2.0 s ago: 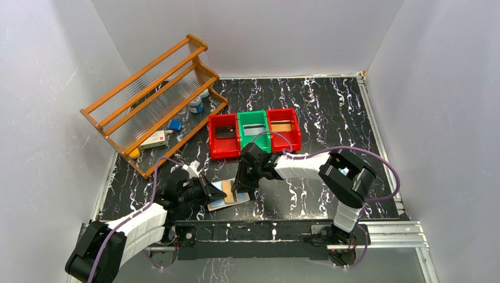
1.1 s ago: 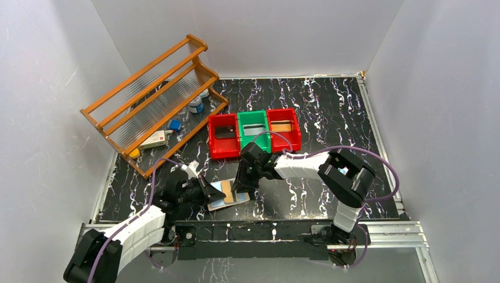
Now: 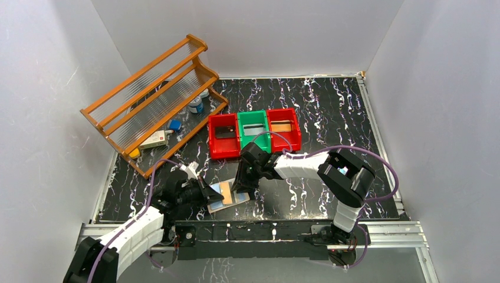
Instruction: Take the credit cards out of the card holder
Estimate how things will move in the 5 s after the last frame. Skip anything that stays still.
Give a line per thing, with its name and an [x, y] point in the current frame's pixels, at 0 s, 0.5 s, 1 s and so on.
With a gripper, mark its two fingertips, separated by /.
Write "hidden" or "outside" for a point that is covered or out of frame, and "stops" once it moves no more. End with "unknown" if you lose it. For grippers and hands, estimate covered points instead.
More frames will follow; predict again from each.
orange card with black stripe: [227, 192] [225, 193] [224, 193] [223, 192] [221, 191] [218, 187] [212, 181] [207, 179] [211, 175] [221, 171] [228, 163]
robot's left gripper: [223, 197]/[223, 197] [219, 197]/[220, 197] [219, 197]/[219, 197] [220, 196]/[221, 196] [224, 195]/[225, 194] [216, 186]/[217, 186] [210, 184]/[211, 184] [205, 181]/[205, 180] [207, 180]/[208, 180] [221, 171]/[221, 171] [227, 164]/[227, 164]
robot's right gripper: [232, 190]/[237, 192] [232, 190]/[237, 192] [232, 187]/[238, 188] [227, 190]/[232, 192] [226, 190]/[232, 192] [226, 189]/[233, 191] [223, 187]/[229, 188] [220, 193]/[228, 194] [222, 167]/[238, 169] [245, 155]/[258, 160] [244, 154]/[254, 159]

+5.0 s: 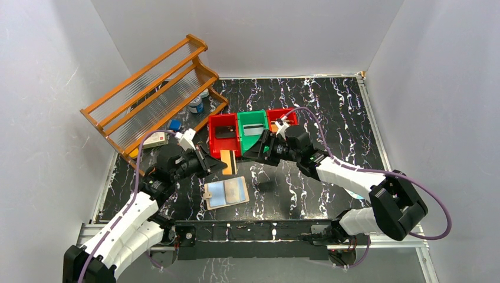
orange card with black stripe: [229, 162] [230, 160] [232, 161] [234, 162] [247, 153] [269, 134] [275, 126] hidden hidden hidden hidden
robot's left gripper: [226, 164]/[227, 164] [228, 163]/[229, 163] [232, 162]/[232, 161] [230, 166]/[233, 163] [214, 169]/[228, 162] [192, 160]/[213, 157] [189, 161]/[211, 160] stops
robot's right gripper: [244, 154]/[255, 159] [239, 156]/[245, 160] [235, 157]/[236, 158] [236, 160]/[236, 160] [245, 149]/[245, 149] [276, 134]/[276, 134] [284, 128]/[284, 128] [283, 121]/[283, 121] stops

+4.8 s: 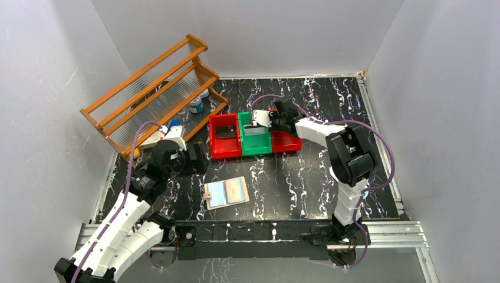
robot's left gripper: [186, 163]/[208, 161] [186, 163]/[209, 161] [186, 163]/[209, 162] [187, 164]/[210, 163] [188, 165]/[210, 163] [189, 164]/[211, 163] [187, 163]/[210, 161] [188, 165]/[210, 161] [201, 183]/[218, 177] [203, 191]/[217, 185] [208, 193]/[217, 189]
robot's right gripper: [281, 121]/[281, 121] [281, 123]/[282, 122] [282, 127]/[283, 123] [283, 129]/[284, 123] [282, 125]/[284, 119] [263, 116]/[280, 105] [242, 165]/[256, 166] [235, 188]/[247, 188] [233, 189]/[242, 189] stops

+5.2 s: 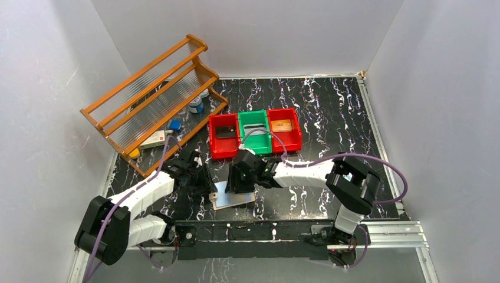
robot's right gripper: [226, 191]/[235, 191] [227, 190]/[235, 191] [234, 187]/[245, 188] [235, 189]/[247, 190] [237, 190]/[249, 189] [240, 192]/[245, 191] [242, 191]/[243, 191] [228, 190]/[229, 190] [214, 196]/[217, 195] [211, 190]/[217, 190] [220, 187]/[225, 187]

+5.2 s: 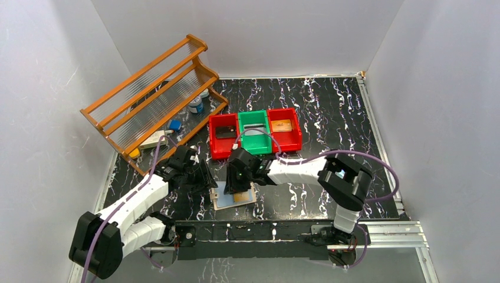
robot's left gripper: [208, 189]/[216, 186] [207, 195]/[212, 192] [209, 194]/[210, 194] [207, 185]/[217, 179] [224, 184]/[233, 177] [227, 186]/[236, 180] [227, 190]/[235, 184] [227, 196]/[233, 192] [231, 195]/[234, 194] stops
robot's right gripper: [225, 192]/[229, 192] [228, 195]/[233, 195] [228, 195]/[232, 195] [224, 184]/[230, 184] [246, 185]/[253, 186] [242, 186]/[249, 187] [241, 189]/[247, 190] stops

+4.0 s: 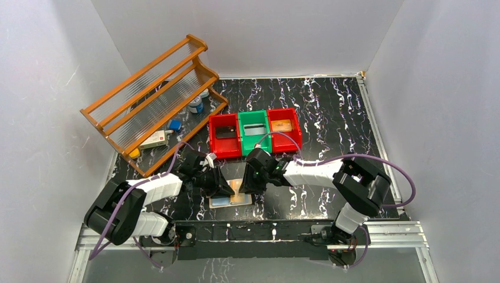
robot's right gripper: [240, 191]/[245, 192] [239, 191]/[245, 192] [240, 191]/[245, 192] [241, 190]/[246, 191] [241, 190]/[246, 191] [233, 187]/[239, 188] [235, 190]/[240, 192] [236, 190]/[241, 191] [235, 189]/[241, 191] [230, 187]/[235, 188] [231, 192]/[236, 193]

